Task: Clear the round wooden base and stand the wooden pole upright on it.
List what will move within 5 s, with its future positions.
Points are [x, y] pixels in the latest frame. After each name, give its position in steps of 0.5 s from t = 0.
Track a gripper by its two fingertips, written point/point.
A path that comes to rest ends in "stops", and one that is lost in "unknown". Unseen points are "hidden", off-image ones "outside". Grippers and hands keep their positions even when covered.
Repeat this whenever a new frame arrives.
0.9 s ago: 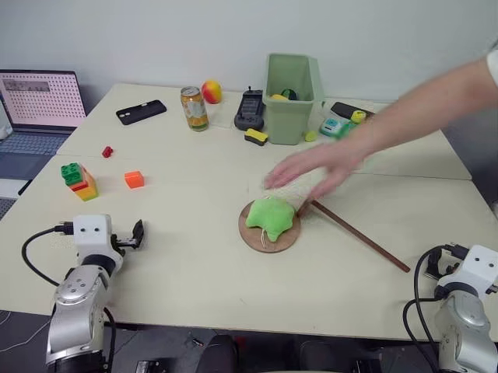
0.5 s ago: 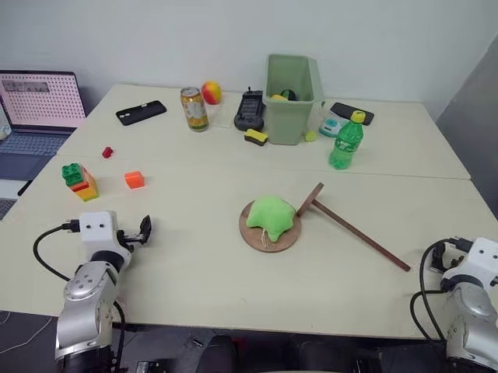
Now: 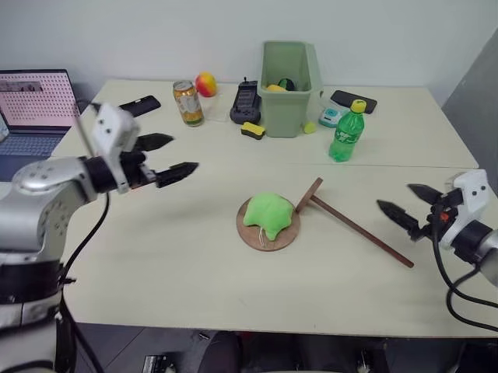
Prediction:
green plush toy: [268, 214] [267, 214] [272, 211] [243, 187] [213, 163] [200, 154] stops
wooden pole with disc top: [347, 221] [345, 218] [347, 218] [347, 218] [347, 218] [345, 216] [344, 215] [344, 215] [345, 216] [332, 190] [284, 130]
left gripper: [198, 164]/[174, 138] [251, 218]/[254, 186] [261, 222]/[267, 197] [236, 199]/[235, 179] [212, 175]/[204, 160] [194, 161]/[179, 141] [203, 178]/[186, 148] [242, 207]/[227, 170] [272, 229]/[260, 187] [269, 230]/[256, 188] [241, 248]/[218, 219]
right gripper: [377, 200]/[407, 185] [307, 252]/[319, 221] [300, 258]/[314, 226] [295, 236]/[312, 204] [291, 215]/[310, 181] [296, 206]/[315, 174] [314, 211]/[330, 180] [315, 214]/[330, 190] [316, 216]/[327, 200] [310, 185]/[317, 177] [268, 125]/[273, 119]

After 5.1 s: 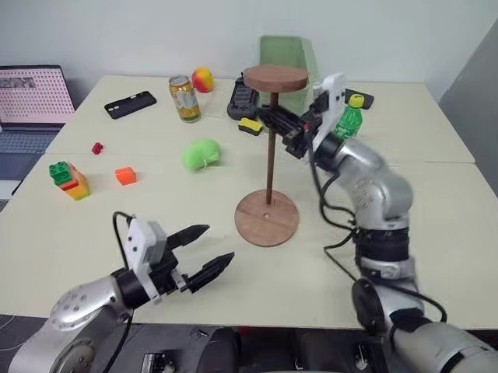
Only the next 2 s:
green plush toy: [202, 155] [202, 155] [202, 155] [204, 159] [207, 165]
wooden pole with disc top: [273, 117] [268, 132] [273, 136] [269, 146] [265, 158]
right gripper: [258, 112]/[263, 106] [254, 125]/[260, 120] [257, 130]/[263, 124] [253, 142]/[260, 136] [249, 156]/[256, 152]

